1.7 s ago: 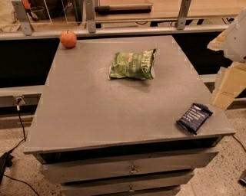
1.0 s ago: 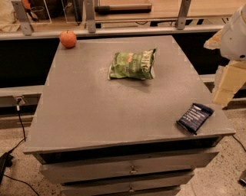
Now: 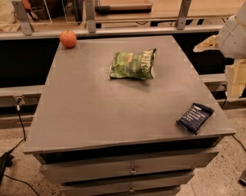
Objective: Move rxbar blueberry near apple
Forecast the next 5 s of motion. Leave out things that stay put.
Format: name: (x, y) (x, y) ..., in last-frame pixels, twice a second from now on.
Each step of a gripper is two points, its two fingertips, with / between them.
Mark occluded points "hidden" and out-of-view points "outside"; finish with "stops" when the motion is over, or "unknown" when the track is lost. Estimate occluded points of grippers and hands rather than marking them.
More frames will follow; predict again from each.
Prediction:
dark blue snack bar: (195, 118) (195, 118) (195, 118) (195, 118) (195, 118) (195, 118) (195, 118) (194, 118) (190, 116) (184, 108) (176, 88)
white gripper with yellow fingers: (194, 50)/(230, 100) (193, 63)/(235, 112) (187, 75)/(235, 119) (178, 86)/(233, 124) (173, 94)/(228, 126) (172, 99)/(221, 128) (170, 105)/(214, 130) (179, 107)/(207, 124) (179, 107)/(201, 121) (177, 100)/(195, 112) (168, 80)/(185, 93)

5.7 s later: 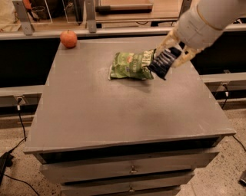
dark blue snack bar: (165, 62) (146, 52) (128, 42) (119, 37) (111, 33) (102, 31) (97, 32) (94, 34) (91, 36) (88, 37) (85, 39)
white gripper with yellow fingers: (155, 54)/(173, 67) (138, 44)/(155, 56) (121, 34)/(137, 46) (113, 29)/(128, 42) (105, 24)/(118, 37) (97, 21)/(108, 35) (93, 22)/(103, 36) (90, 24)/(100, 38) (88, 26)/(98, 40) (85, 28)/(95, 42) (81, 30)/(91, 43)

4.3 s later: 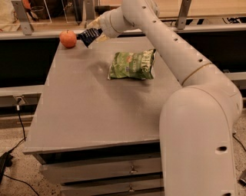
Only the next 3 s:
dark blue snack bar: (90, 37) (86, 39) (85, 44) (86, 49) stops
white gripper with yellow fingers: (86, 27)/(96, 41) (83, 29)/(93, 43) (80, 30)/(92, 48) (76, 27)/(94, 53) (71, 15)/(96, 54) (82, 8)/(108, 49) (91, 0)/(116, 38)

